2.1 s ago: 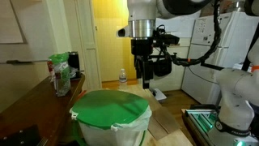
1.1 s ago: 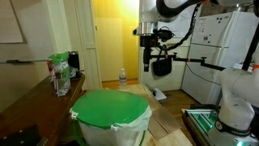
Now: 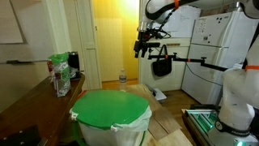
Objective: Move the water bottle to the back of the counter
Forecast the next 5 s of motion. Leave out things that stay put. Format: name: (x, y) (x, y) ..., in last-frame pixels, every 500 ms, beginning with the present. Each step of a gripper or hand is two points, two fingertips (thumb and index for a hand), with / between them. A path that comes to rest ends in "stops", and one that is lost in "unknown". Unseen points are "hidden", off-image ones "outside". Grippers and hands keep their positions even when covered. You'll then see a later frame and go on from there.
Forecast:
gripper: (142, 58)/(137, 58) (133, 59)/(126, 61) (129, 64)/(121, 65) (127, 65)/(120, 66) (127, 67)/(120, 69) (127, 68)/(120, 70) (126, 69)/(120, 70) stops

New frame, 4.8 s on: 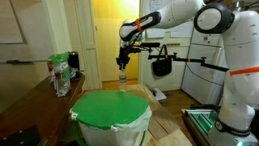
gripper: (124, 69)/(121, 70) (123, 69)/(121, 70) (123, 69)/(121, 70) (123, 68)/(120, 69) (123, 69)/(120, 70) (122, 70)/(121, 71) (122, 70)/(122, 71) (122, 70)/(124, 71) (125, 71)/(127, 72) stops

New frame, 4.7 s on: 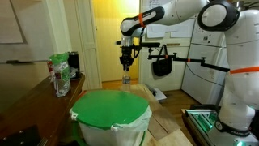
clear plastic water bottle: (126, 82) (126, 82) (126, 83) (126, 83) (126, 83) (126, 83) (126, 83) (126, 83) (126, 83) (126, 83) (120, 78)
human hand: outside outside outside outside outside (16, 76)/(16, 79) (8, 79)/(8, 83) outside outside outside outside
gripper: (125, 70)/(128, 71) (124, 70)/(126, 70) (120, 64)/(120, 65) (121, 64)/(120, 65) (127, 58)/(120, 59) (132, 63)/(124, 64) (131, 68)/(122, 70) (129, 72)/(123, 74) (129, 72)/(124, 74) (127, 73)/(124, 75) (125, 69)/(122, 70)

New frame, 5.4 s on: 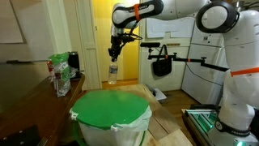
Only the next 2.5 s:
clear plastic water bottle: (113, 72) (103, 73) (100, 77) (97, 83) (93, 88) (92, 90)
gripper: (116, 61)/(113, 62) (105, 60)/(104, 61) (102, 65)/(100, 66) (94, 71)/(92, 72) (94, 75)/(92, 77) (93, 73)/(90, 76)

